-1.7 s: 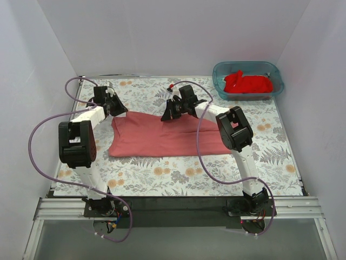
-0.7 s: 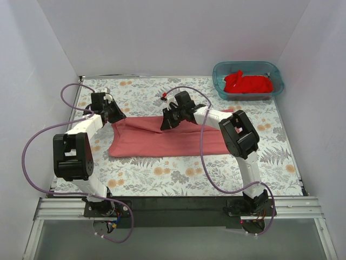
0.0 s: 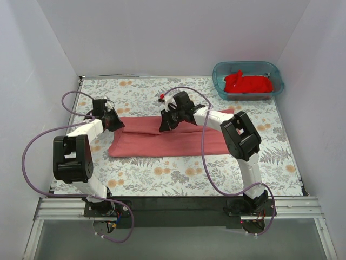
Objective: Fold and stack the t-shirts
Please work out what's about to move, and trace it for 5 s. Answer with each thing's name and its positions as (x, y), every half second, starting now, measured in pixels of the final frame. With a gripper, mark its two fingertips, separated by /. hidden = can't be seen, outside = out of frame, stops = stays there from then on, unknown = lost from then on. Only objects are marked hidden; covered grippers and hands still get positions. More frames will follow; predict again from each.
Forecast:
pink t-shirt: (174, 136) (174, 136) (175, 135) (177, 134) (177, 134) (179, 141) (179, 143) (179, 143) (183, 134) (186, 130) (187, 128)
robot's left gripper: (123, 125)/(124, 125) (117, 128)/(126, 121) (130, 134)/(133, 131) (123, 130)/(132, 122) (123, 147)/(131, 141) (133, 112)/(141, 108) (142, 96)/(155, 93) (121, 97)/(136, 91) (126, 133)/(141, 128) (133, 144)/(147, 138) (145, 164)/(159, 159)
robot's right gripper: (159, 131)/(159, 131) (159, 138)/(162, 136) (153, 135)/(155, 134) (166, 134)/(169, 134) (193, 144)/(198, 142) (184, 165)/(189, 163) (167, 142)/(171, 140) (154, 119)/(158, 118) (163, 105)/(167, 106) (171, 99)/(177, 100) (204, 145)/(212, 144)

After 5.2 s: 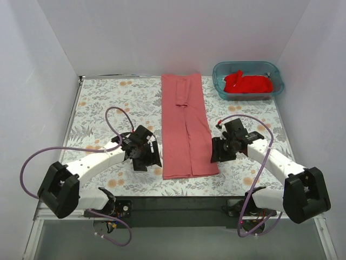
pink t-shirt: (187, 128) (187, 128) (187, 128) (187, 128) (186, 132) (182, 143) (181, 127) (180, 122) stops
robot's left gripper: (147, 170)/(161, 166) (151, 172)/(164, 170) (153, 175)/(163, 173) (159, 174)/(167, 172) (164, 176)/(166, 175) (156, 191)/(158, 191) (158, 148)/(159, 148) (155, 128)/(156, 127) (154, 126)/(155, 126) (156, 125)/(157, 125) (148, 123)/(159, 120)
robot's right gripper: (211, 161)/(219, 161) (214, 172)/(220, 172) (216, 172)/(216, 172) (215, 172)/(215, 172) (215, 172)/(215, 172) (215, 187)/(215, 187) (208, 143)/(208, 143) (207, 130)/(207, 130) (206, 124)/(206, 124) (205, 124)/(205, 124) (201, 122)/(208, 121)

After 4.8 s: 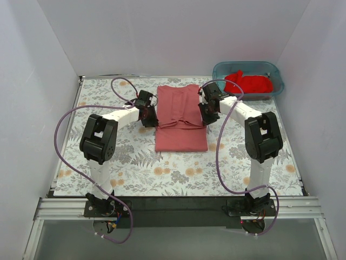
pink t-shirt: (180, 119) (180, 119) (179, 120) (176, 126) (173, 131) stops
robot's left gripper: (154, 126)/(157, 125) (160, 123)/(165, 122) (164, 148)/(167, 148) (159, 157)/(162, 157) (156, 162)/(159, 161) (156, 163)/(159, 163) (156, 163)/(159, 162) (151, 160)/(153, 159) (147, 160)/(149, 158) (150, 139)/(152, 137) (142, 134)/(149, 129)
robot's right gripper: (204, 125)/(206, 124) (196, 122)/(199, 121) (190, 134)/(190, 134) (186, 114)/(187, 114) (165, 139)/(166, 138) (158, 134)/(159, 133) (174, 112)/(175, 112) (188, 159)/(189, 159) (194, 155)/(195, 155) (189, 130)/(190, 131) (195, 129)/(197, 130)

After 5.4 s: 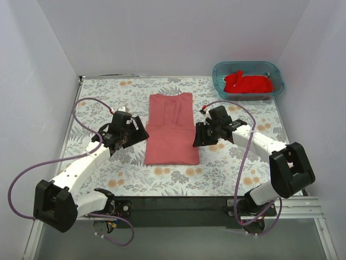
pink t-shirt: (172, 131) (172, 131) (172, 131) (172, 131) (172, 131) (172, 131) (172, 132) (171, 137) (168, 151) (167, 148) (166, 144)
robot's left gripper: (135, 141)/(148, 135) (134, 157)/(149, 152) (135, 158)/(150, 153) (136, 159)/(150, 155) (138, 163)/(151, 159) (143, 163)/(151, 161) (146, 164)/(151, 163) (149, 177)/(150, 177) (150, 181)/(152, 181) (146, 157)/(147, 156) (139, 144)/(141, 143)
robot's right gripper: (194, 145)/(201, 145) (195, 163)/(203, 162) (194, 161)/(201, 160) (196, 163)/(199, 162) (196, 163)/(196, 163) (196, 163)/(196, 163) (196, 163)/(196, 163) (198, 170)/(198, 170) (201, 172)/(201, 172) (188, 141)/(188, 141) (183, 125)/(183, 125)

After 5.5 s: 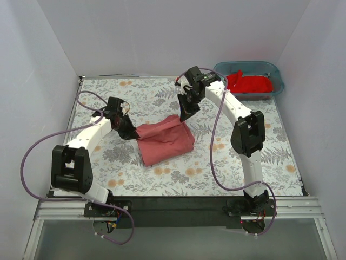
pink t-shirt: (165, 139) (164, 135) (162, 132) (162, 132) (162, 131) (161, 127) stops
robot's left gripper: (138, 138)/(139, 137) (137, 132)/(138, 131) (135, 125)/(141, 122) (136, 118)/(143, 115) (148, 124)/(152, 122) (148, 117)/(154, 114) (145, 110)/(150, 107) (145, 141)/(147, 140) (140, 139)/(142, 137) (141, 146)/(142, 146) (140, 131)/(141, 130)
robot's right gripper: (181, 121)/(181, 121) (179, 118)/(179, 118) (180, 119)/(183, 119) (177, 110)/(182, 109) (167, 118)/(170, 118) (178, 106)/(181, 108) (173, 111)/(176, 113) (175, 136)/(177, 138) (166, 130)/(168, 131) (154, 142)/(157, 144) (162, 124)/(165, 126)

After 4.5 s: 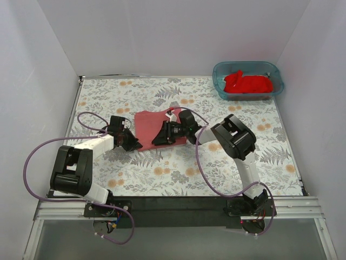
pink t-shirt: (160, 128) (160, 128) (161, 127) (161, 127) (161, 127) (160, 127) (158, 127) (157, 127) (202, 130) (241, 127) (255, 126)
robot's left gripper: (141, 147)/(142, 146) (140, 137)/(141, 136) (140, 120)/(141, 119) (140, 119)/(141, 119) (140, 119)/(141, 119) (137, 119)/(140, 116) (119, 114)/(126, 108) (119, 128)/(127, 123) (119, 127)/(126, 121) (119, 128)/(127, 122) (121, 130)/(128, 124)
robot's right gripper: (153, 142)/(155, 144) (162, 128)/(164, 130) (173, 116)/(176, 119) (180, 115)/(182, 117) (180, 133)/(182, 134) (186, 131)/(190, 132) (180, 131)/(186, 131) (178, 136)/(178, 136) (226, 130)/(226, 130) (267, 132)/(267, 132) (283, 129)/(284, 129)

